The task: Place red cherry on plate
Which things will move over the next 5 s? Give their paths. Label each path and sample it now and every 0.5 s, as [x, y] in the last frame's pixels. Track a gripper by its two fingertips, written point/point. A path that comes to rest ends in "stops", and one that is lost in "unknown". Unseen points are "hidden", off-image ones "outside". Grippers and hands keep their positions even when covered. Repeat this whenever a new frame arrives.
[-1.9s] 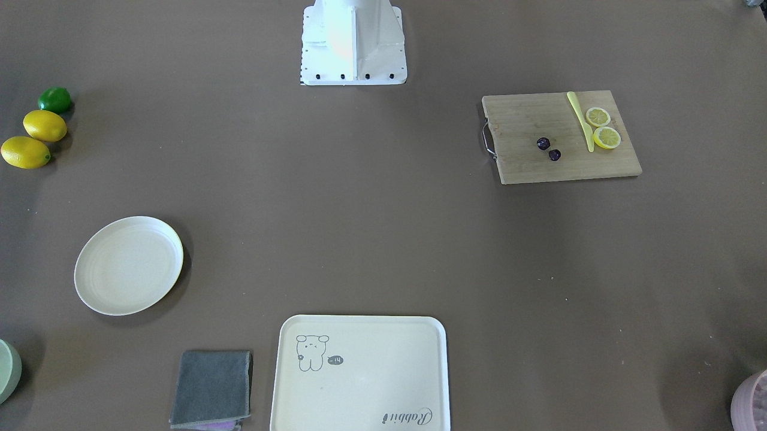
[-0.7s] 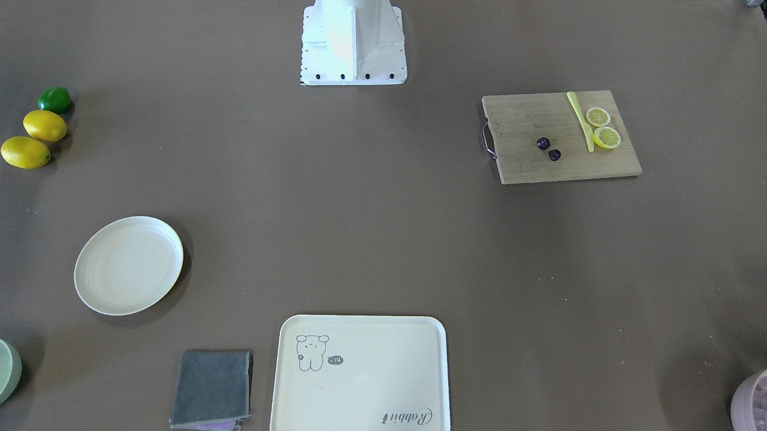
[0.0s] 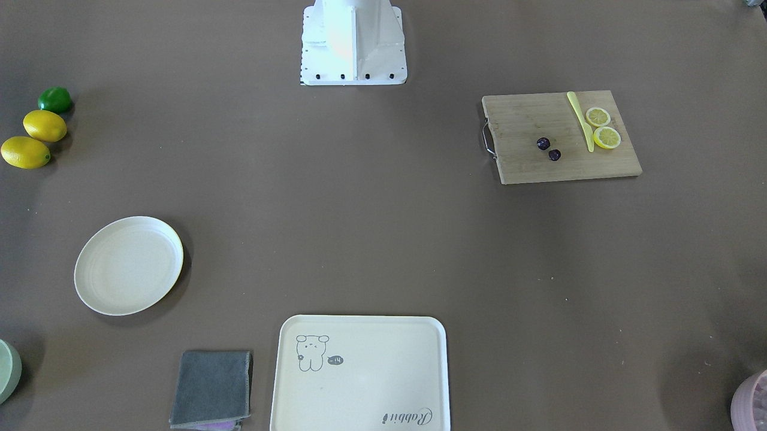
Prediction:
round cream plate: [129, 266] [129, 266] [129, 266] [129, 266] [129, 266] [129, 266] [129, 264] [154, 269] [234, 246] [345, 201] [363, 193]
robot's left gripper: outside outside [766, 153]/[727, 134] [743, 150]/[706, 131] [750, 157]/[711, 140] stops
robot's right gripper: outside outside outside [60, 227]/[12, 228] [82, 255]/[44, 254] [86, 261]/[59, 260] [93, 259]/[79, 258] [102, 261]/[99, 260] [182, 237]/[180, 236] [305, 189]/[304, 189] [341, 173]/[340, 173]

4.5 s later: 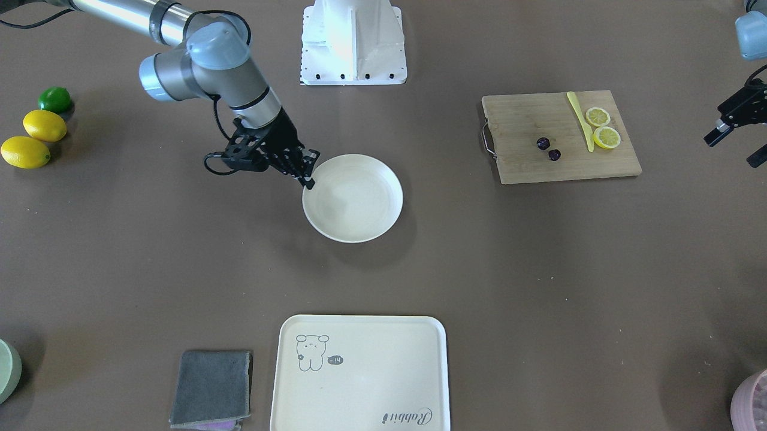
round cream plate: [352, 198] [364, 193] [376, 189] stops
pair of dark red cherries: [549, 148] [549, 148] [549, 148] [549, 148] [549, 148] [549, 148] [549, 148] [535, 151] [499, 156] [462, 160] [432, 171]
robot's left gripper: [750, 164]/[710, 144] [751, 163]/[711, 143] [743, 159]/[704, 140] [679, 151]/[642, 137] [610, 154]/[574, 145] [571, 150]/[541, 143] [564, 150]/[538, 145] [553, 149]/[544, 147] [543, 143]/[539, 142] [485, 154]/[481, 153] [409, 180]/[404, 180]
robot's right gripper: [310, 186]/[309, 186] [342, 173]/[340, 173] [316, 196]/[292, 194] [213, 213]/[166, 210] [46, 208]/outside outside outside outside outside outside outside

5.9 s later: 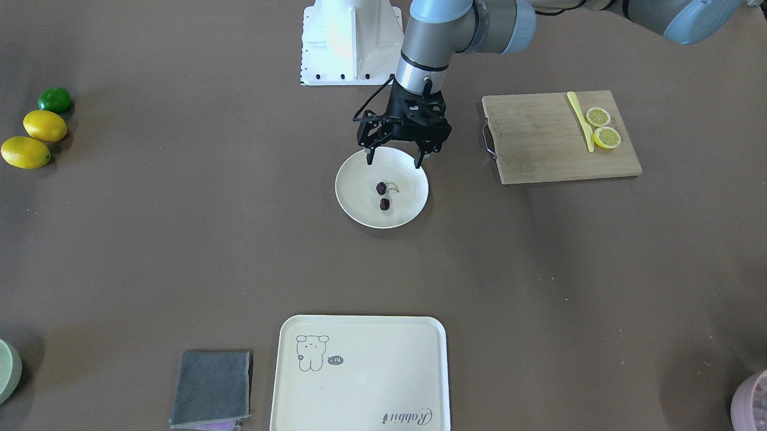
robot's left gripper: [415, 167]/[372, 163] [499, 162]/[448, 161] [710, 174]/[649, 166] outside outside outside outside stops

